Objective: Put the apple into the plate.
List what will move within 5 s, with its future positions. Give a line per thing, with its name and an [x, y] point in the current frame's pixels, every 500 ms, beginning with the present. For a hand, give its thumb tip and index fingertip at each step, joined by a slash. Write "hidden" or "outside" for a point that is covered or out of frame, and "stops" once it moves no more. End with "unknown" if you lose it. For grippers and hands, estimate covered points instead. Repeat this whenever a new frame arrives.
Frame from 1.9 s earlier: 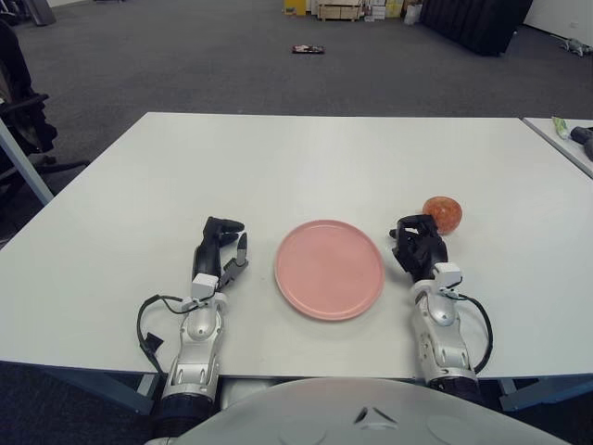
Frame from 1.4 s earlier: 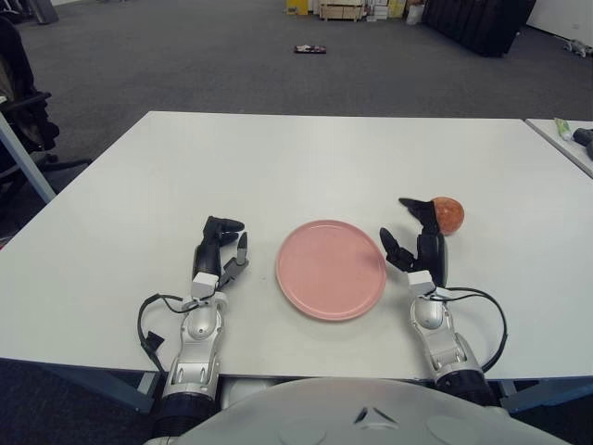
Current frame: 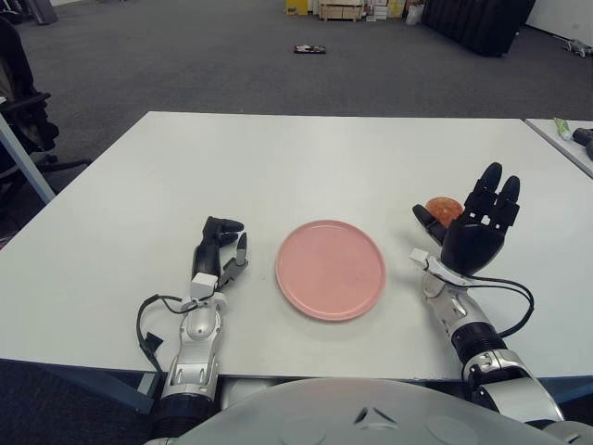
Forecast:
red apple: [445, 216] [443, 215] [442, 214] [440, 212] [437, 210] [437, 206] [434, 200] [430, 196] [429, 196] [426, 196] [423, 197]
hand on the right: [414, 207]/[498, 164] [409, 218]/[482, 177] [404, 230]/[466, 190] [403, 230]/[461, 188] [402, 230]/[457, 186] [404, 222]/[460, 183] [405, 210]/[457, 177] [405, 204]/[448, 178] [407, 203]/[443, 182] [407, 204]/[438, 184] [406, 206]/[436, 184]

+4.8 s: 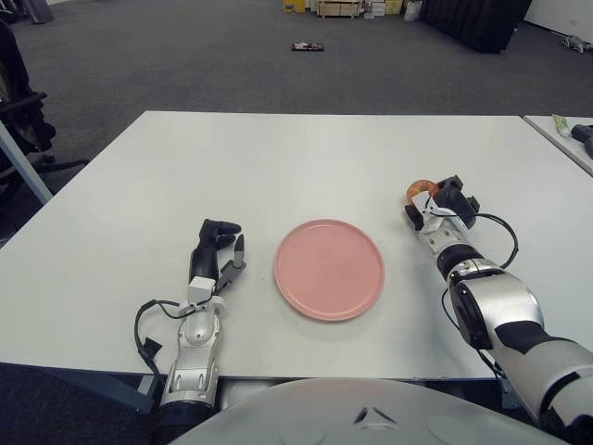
red apple: [423, 197] [423, 197] [420, 195] [404, 186] [374, 195] [337, 219] [327, 232] [324, 239] [325, 242] [324, 253] [319, 262]
pink plate: [330, 270] [330, 270] [330, 270] [330, 270] [330, 270] [330, 270] [331, 272] [333, 275] [333, 277] [331, 282] [324, 293]
hand on the right: [406, 206]/[436, 184] [406, 207]/[435, 184] [401, 205]/[432, 183] [387, 199]/[415, 173] [361, 212]/[378, 177] [331, 242]/[334, 198] [326, 256]/[319, 211] [327, 263]/[315, 218] [329, 268]/[317, 221] [337, 286]/[315, 228] [346, 294]/[318, 222]

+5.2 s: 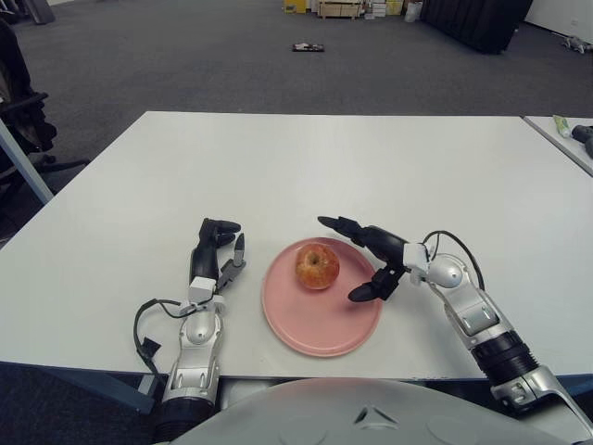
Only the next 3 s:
hand on the right: [349, 297]/[319, 219] [353, 285]/[330, 204] [370, 225]/[374, 173] [393, 203]/[398, 183] [400, 209]/[399, 196] [403, 220]/[395, 209] [406, 228]/[393, 219]

